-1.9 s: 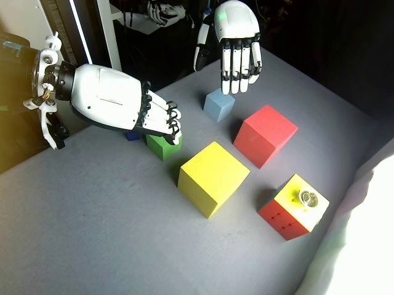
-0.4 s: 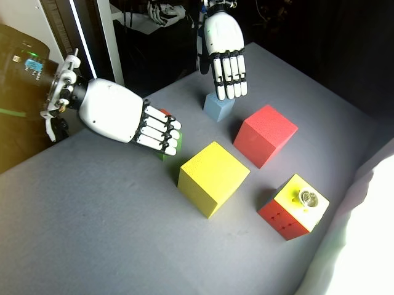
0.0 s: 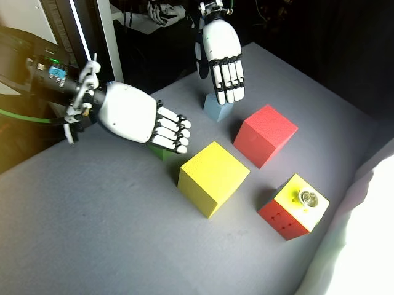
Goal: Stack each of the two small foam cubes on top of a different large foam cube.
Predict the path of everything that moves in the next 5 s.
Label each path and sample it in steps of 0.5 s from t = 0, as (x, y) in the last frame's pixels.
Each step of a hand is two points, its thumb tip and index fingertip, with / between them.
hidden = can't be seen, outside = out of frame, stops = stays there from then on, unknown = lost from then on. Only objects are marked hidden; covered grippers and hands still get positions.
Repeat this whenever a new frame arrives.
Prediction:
small green foam cube: (164, 143) (164, 143) (164, 143) (164, 143) (164, 143) (164, 143) (162, 142) (158, 141) (175, 132) (191, 123) (205, 128)
small light blue foam cube: (219, 105) (219, 105) (219, 105) (219, 105) (219, 105) (219, 105) (218, 104) (218, 102) (231, 95) (245, 89) (255, 90)
left white robot hand: (139, 128)/(189, 124) (139, 146)/(196, 123) (140, 143)/(190, 120) (143, 148)/(191, 124) (145, 151)/(190, 125) (146, 150)/(188, 126) (146, 147)/(184, 129) (143, 142)/(178, 130) (158, 132)/(203, 118) (173, 122)/(227, 106) (187, 126)/(247, 110)
right white robot hand: (203, 77)/(222, 104) (202, 84)/(220, 112) (201, 88)/(222, 116) (204, 91)/(226, 119) (206, 93)/(229, 121) (207, 94)/(229, 122) (208, 94)/(227, 121) (207, 93)/(222, 116) (220, 86)/(237, 110) (232, 78)/(252, 103) (241, 80)/(263, 105)

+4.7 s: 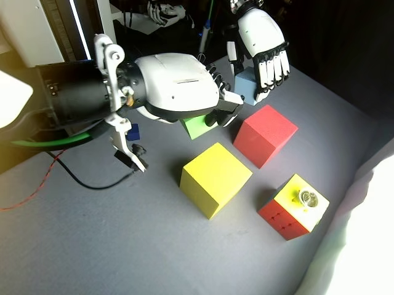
small green foam cube: (198, 119) (210, 134) (222, 148) (229, 158) (228, 162) (228, 165) (228, 165) hidden hidden hidden hidden
small light blue foam cube: (250, 86) (258, 93) (267, 101) (272, 106) (273, 109) (274, 111) (274, 110) (273, 109) (278, 110) stops
left white robot hand: (179, 118)/(237, 101) (193, 131)/(254, 115) (207, 143)/(270, 128) (215, 152)/(278, 139) (214, 156)/(274, 145) (214, 160)/(271, 151) (212, 160)/(274, 151) (206, 158)/(278, 152) (204, 155)/(283, 152) (206, 146)/(290, 146) (183, 139)/(262, 151)
right white robot hand: (237, 75)/(258, 101) (244, 83)/(267, 108) (251, 91)/(275, 116) (256, 97)/(281, 122) (259, 98)/(280, 126) (261, 100)/(280, 128) (259, 102)/(282, 129) (247, 110)/(292, 133) (237, 108)/(294, 132) (220, 101)/(280, 131) (204, 84)/(251, 114)

